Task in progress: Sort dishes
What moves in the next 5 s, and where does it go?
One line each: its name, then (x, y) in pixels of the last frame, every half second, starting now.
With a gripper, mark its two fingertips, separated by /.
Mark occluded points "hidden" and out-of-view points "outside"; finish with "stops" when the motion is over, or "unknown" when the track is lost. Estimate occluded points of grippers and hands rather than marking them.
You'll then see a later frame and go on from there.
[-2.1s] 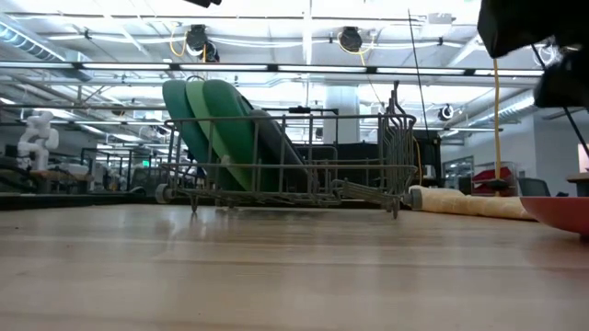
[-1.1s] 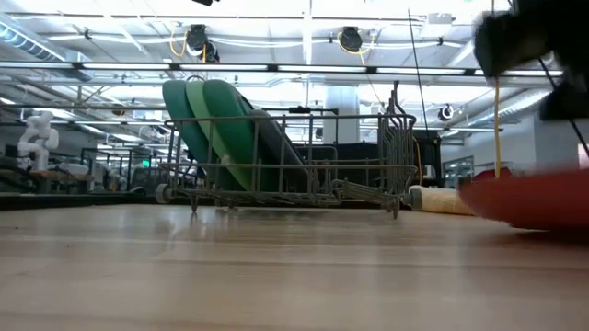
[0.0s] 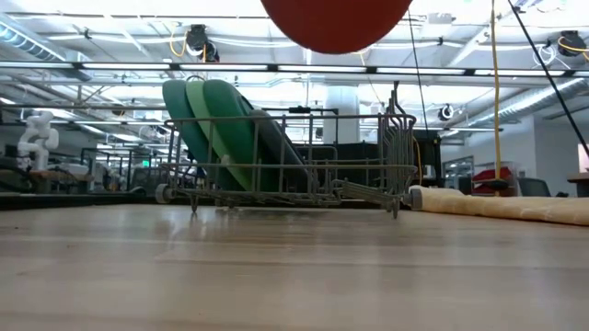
red plate: (337, 0) (328, 0) (323, 0) (306, 26) (318, 98) (309, 113) (316, 110) (313, 117) (319, 120) (315, 123) (311, 127)
robot's left gripper: outside outside outside outside (319, 47)/(321, 44) (315, 72)/(318, 70) (318, 68)/(320, 65) (316, 76)/(319, 74) (323, 75)/(325, 72) (317, 82)/(319, 79) (312, 86)/(324, 74)

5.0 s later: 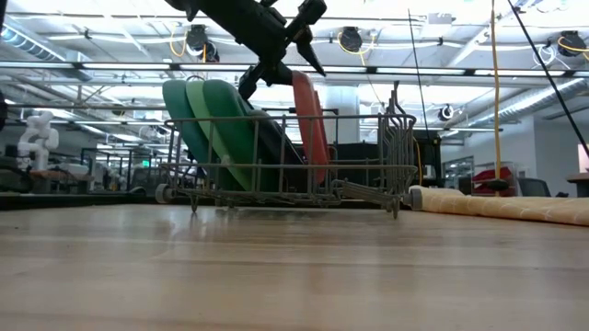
red plate: (311, 127) (314, 130) (316, 134) (312, 141) (312, 143) (311, 144) (307, 147) (293, 152) stops
robot's left gripper: (312, 86)/(324, 74) (320, 72)/(338, 52) (311, 85)/(330, 69) (300, 100)/(319, 89) (287, 95)/(303, 88) (283, 37)/(297, 24) outside outside outside outside (148, 38)/(148, 38)
robot's right gripper: outside outside outside outside outside outside (311, 92)/(312, 91) (286, 104)/(286, 104) outside outside (458, 27)/(458, 27)

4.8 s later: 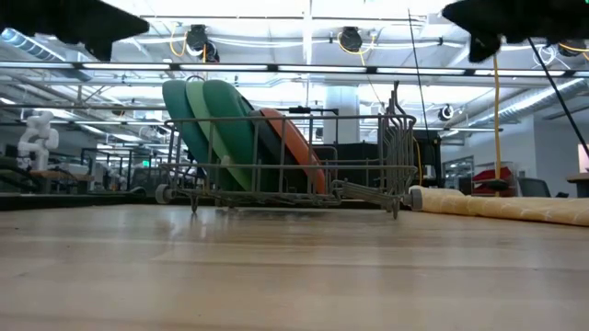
robot's left gripper: (150, 23)/(149, 22) (143, 51)/(143, 51) (156, 73)/(156, 73) (165, 81)/(165, 81) (166, 83)/(166, 83) (167, 101)/(167, 100) stops
robot's right gripper: (442, 6)/(442, 6) (466, 50)/(466, 50) (468, 55)/(468, 55) (457, 69)/(457, 69) (453, 85)/(453, 85) (451, 88)/(451, 88) (449, 94)/(449, 94) stops

